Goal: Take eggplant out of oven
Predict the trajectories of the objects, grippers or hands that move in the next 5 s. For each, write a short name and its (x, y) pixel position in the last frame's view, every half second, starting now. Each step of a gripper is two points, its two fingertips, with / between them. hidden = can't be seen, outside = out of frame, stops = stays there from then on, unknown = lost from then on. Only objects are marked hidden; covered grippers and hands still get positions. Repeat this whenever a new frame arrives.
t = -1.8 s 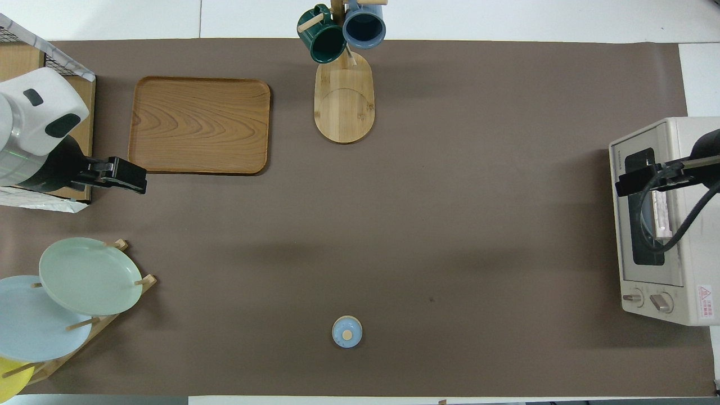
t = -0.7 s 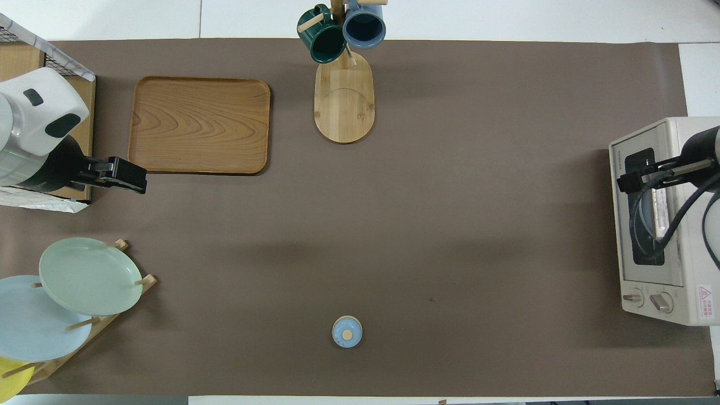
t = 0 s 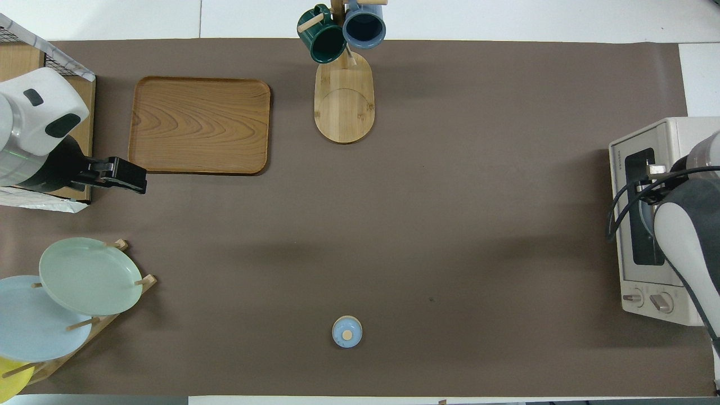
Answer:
toaster oven door: (647, 206) (647, 206) (643, 206) (629, 206) (606, 208) (587, 211) stops
light blue plate: hidden hidden hidden hidden hidden hidden (650, 209) hidden hidden hidden (608, 202)
robot's left gripper: (138, 185)/(81, 183) (138, 185)/(81, 183) (138, 185)/(81, 183) (138, 185)/(81, 183) (138, 186)/(81, 184) (138, 186)/(80, 184) (139, 186)/(82, 184) (138, 185)/(80, 184) (145, 176)/(89, 175) (172, 185)/(124, 184) (185, 188)/(139, 188)
robot's right gripper: (657, 200)/(656, 200) (661, 200)/(661, 200) (653, 201)/(652, 201) (611, 202)/(610, 202) (564, 205)/(564, 205) (541, 206)/(541, 206) (529, 202)/(529, 202) (554, 196)/(539, 197) (602, 206)/(582, 208) (597, 210)/(591, 210) (529, 192)/(528, 193)

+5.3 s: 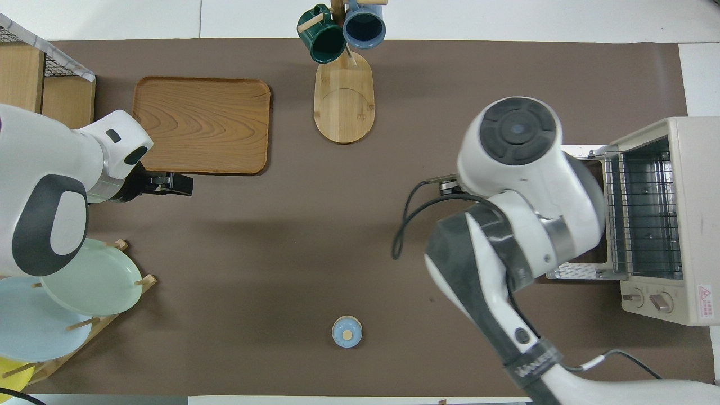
toaster oven door: (583, 211) (583, 211) (583, 211) (583, 211) (583, 211) (583, 211) (596, 209) (642, 206) stops
light blue plate: (562, 202) (351, 209) (349, 200) stops
dark purple eggplant: hidden (368, 212) (359, 204) (345, 201) (345, 200) (346, 200) (349, 200) (341, 193) (285, 154) (200, 130) (192, 125)
robot's left gripper: (185, 186)/(139, 186) (183, 178)/(137, 179) (183, 176)/(136, 177) (201, 176)/(156, 178) (333, 192)/(288, 195) (371, 210)/(332, 206) (372, 215)/(336, 210) (355, 207)/(343, 206) (293, 159)/(280, 160) (203, 139)/(191, 141) (202, 133)/(190, 135)
robot's right gripper: (413, 190)/(412, 190) (311, 207)/(310, 207) (326, 183)/(309, 180) (452, 162)/(447, 162) (521, 209)/(521, 209) (538, 218)/(538, 218) (565, 210)/(564, 210) (651, 206)/(651, 206) (680, 200)/(665, 202) (700, 178)/(641, 186) (680, 182)/(621, 193)

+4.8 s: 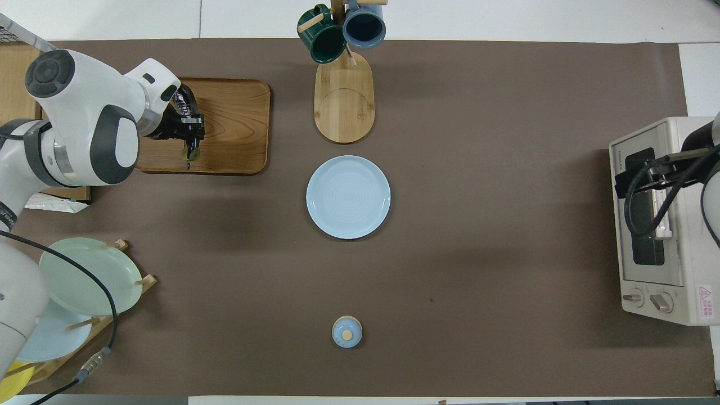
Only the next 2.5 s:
robot's left gripper: (199, 133)/(187, 134) (204, 133)/(191, 135) (207, 121)/(169, 126) (146, 136)/(95, 141) (129, 183)/(72, 187) (128, 185)/(69, 188)

